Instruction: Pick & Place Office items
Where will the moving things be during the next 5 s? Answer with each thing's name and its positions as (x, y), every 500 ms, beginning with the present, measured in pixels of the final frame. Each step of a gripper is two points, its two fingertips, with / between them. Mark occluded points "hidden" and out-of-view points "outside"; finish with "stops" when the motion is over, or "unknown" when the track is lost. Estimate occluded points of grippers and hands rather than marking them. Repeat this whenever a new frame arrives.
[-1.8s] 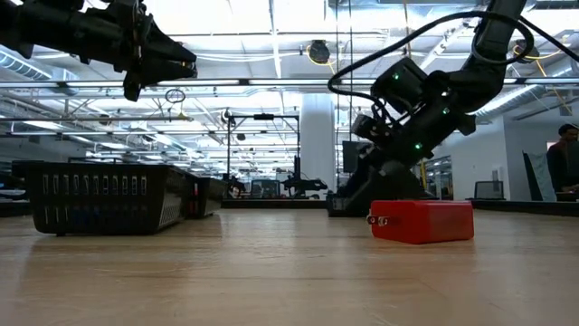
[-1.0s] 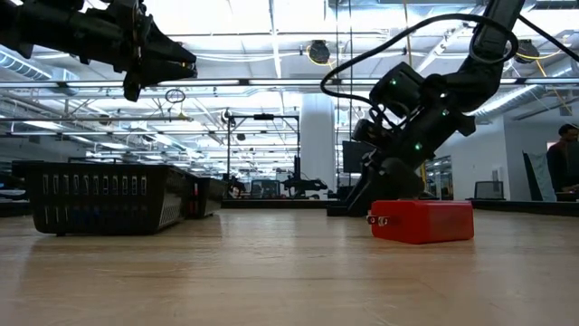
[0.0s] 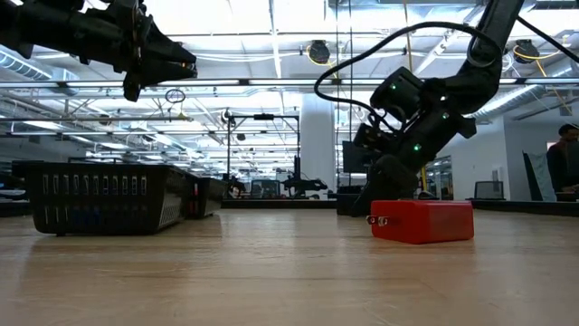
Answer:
black power adapter: (356, 202) (356, 201) (355, 186) (351, 161) (348, 137) (341, 116) (337, 100) (336, 92) (333, 85) (320, 53) (230, 72)
robot's left gripper: (194, 73)/(196, 60) (194, 73)/(196, 60) (194, 72)/(196, 59) (197, 86)/(200, 74) (221, 93)/(227, 73) (262, 89)/(267, 62) (311, 100)/(322, 82) (315, 101)/(327, 82) (325, 81)/(329, 71) (315, 48)/(317, 43) (234, 58)/(234, 52)
robot's right gripper: (370, 215)/(369, 211) (379, 220)/(379, 216) (380, 219)/(380, 217) (368, 183)/(368, 183) (352, 142)/(351, 143) (342, 111)/(340, 113) (342, 106)/(340, 108) (339, 96)/(337, 98) (337, 90)/(335, 92) (345, 100)/(339, 106) (347, 111)/(341, 117)

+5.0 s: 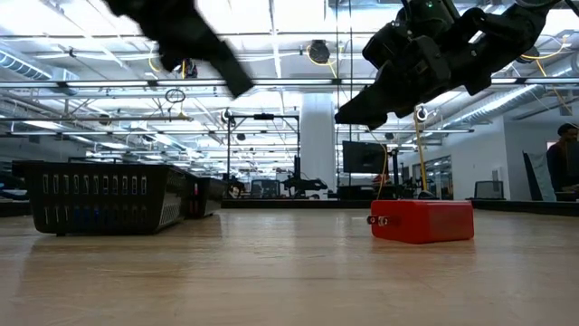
black power adapter: (230, 72) (151, 115) (139, 158) (135, 174) hidden hidden hidden hidden hidden hidden hidden
red wall charger: hidden hidden hidden hidden hidden hidden hidden hidden (388, 195) (346, 113) (328, 74)
robot's left gripper: (234, 58)/(234, 52) (150, 104)/(147, 99) (148, 152)/(148, 148) (152, 156)/(157, 147) (192, 94)/(189, 72) (212, 19)/outside (227, 42)/(226, 24) (231, 61)/(233, 43) (232, 60)/(235, 41) (236, 51)/(238, 33) (243, 49)/(248, 31)
robot's right gripper: (347, 111)/(341, 117) (346, 110)/(340, 116) (346, 110)/(340, 116) (346, 111)/(341, 117) (347, 111)/(341, 117) (378, 74)/(367, 86) (455, 137)/(421, 146) (451, 222)/(427, 215) (420, 213)/(407, 207) (355, 128)/(352, 127) (330, 80)/(334, 82)

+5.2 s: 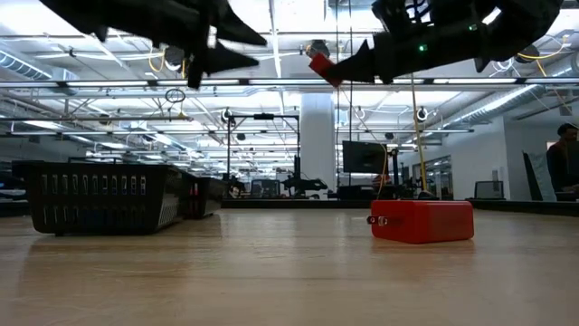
red wall charger: (327, 70) (318, 97) (320, 99) (321, 101) (320, 100) (297, 76) (253, 83) (189, 128) (152, 163) (147, 176) hidden
robot's left gripper: (258, 58)/(264, 40) (289, 106)/(305, 72) (318, 108)/(333, 71) (323, 104)/(335, 75) (323, 105)/(330, 90) (309, 82)/(314, 68) (261, 68)/(268, 59) (184, 131)/(195, 124) (154, 167)/(168, 161) (151, 183)/(165, 178) (154, 182)/(170, 177)
robot's right gripper: (329, 75)/(333, 75) (324, 104)/(324, 96) (323, 103)/(323, 95) (326, 110)/(327, 101) (327, 112)/(328, 102) (329, 108)/(335, 103) (358, 92)/(364, 93) (363, 93)/(369, 95) stops

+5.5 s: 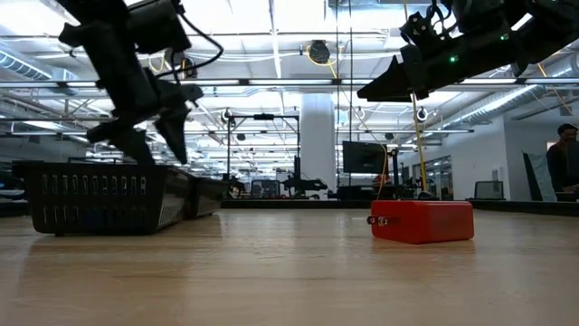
red wall charger: (422, 221) (422, 221) (422, 221) (422, 221) (422, 221) (399, 211) (361, 165) (328, 109) (319, 93) (319, 96) (316, 98)
robot's left gripper: (157, 177)/(183, 167) (210, 120)/(229, 109) (241, 87)/(257, 71) (240, 89)/(256, 74) (240, 89)/(256, 73) (239, 89)/(256, 74) (239, 89)/(256, 74) (247, 86)/(264, 67) (282, 105)/(300, 87) (283, 108)/(300, 86) (292, 91)/(307, 65)
robot's right gripper: (362, 92)/(369, 94) (361, 84)/(362, 91) (366, 85)/(350, 98) (410, 114)/(370, 128) (462, 200)/(408, 204) (430, 210)/(395, 204) (389, 160)/(367, 156) (339, 118)/(334, 105) (327, 104)/(328, 89) (327, 108)/(326, 96) (329, 112)/(323, 103)

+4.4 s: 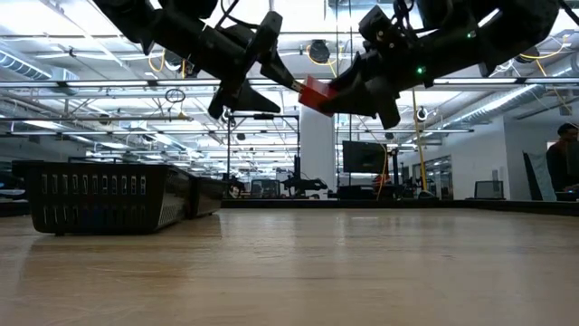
red wall charger: (319, 96) (316, 97) (318, 101) (318, 87) (320, 91) (320, 92) (318, 95) (305, 96) (246, 95) (193, 127) (169, 163)
robot's left gripper: (283, 106)/(301, 86) (287, 94)/(304, 71) (298, 83)/(311, 53) (315, 96)/(328, 65) (317, 97)/(329, 67) (317, 97)/(330, 67) (318, 99)/(325, 83) (311, 101)/(318, 87) (249, 89)/(258, 81) (187, 133)/(197, 131) (163, 175)/(175, 173)
robot's right gripper: (327, 106)/(326, 93) (331, 108)/(323, 100) (328, 112)/(328, 99) (324, 98)/(325, 84) (327, 103)/(329, 88) (328, 103)/(329, 89) (327, 103)/(329, 89) (325, 103)/(333, 93) (327, 108)/(334, 104) stops

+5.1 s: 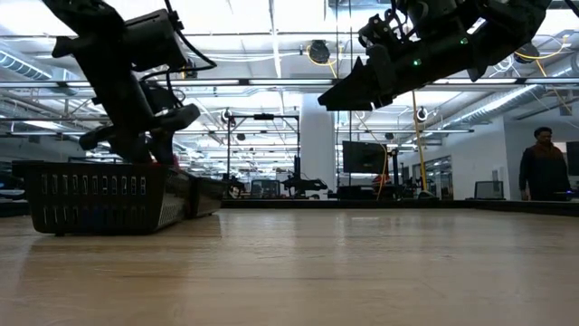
robot's left gripper: (160, 177)/(172, 175) (169, 174)/(189, 169) (187, 84)/(193, 67) (162, 48)/(155, 26) (143, 55)/(132, 32) (147, 79)/(137, 58) (147, 85)/(137, 67) stops
robot's right gripper: (326, 102)/(331, 106) (328, 105)/(332, 109) (328, 107)/(333, 110) (328, 107)/(333, 110) (333, 106)/(335, 109) (368, 69)/(364, 84) (411, 59)/(400, 78) (435, 59)/(426, 78) (440, 81)/(432, 96) (442, 93)/(433, 105) (442, 93)/(434, 105)

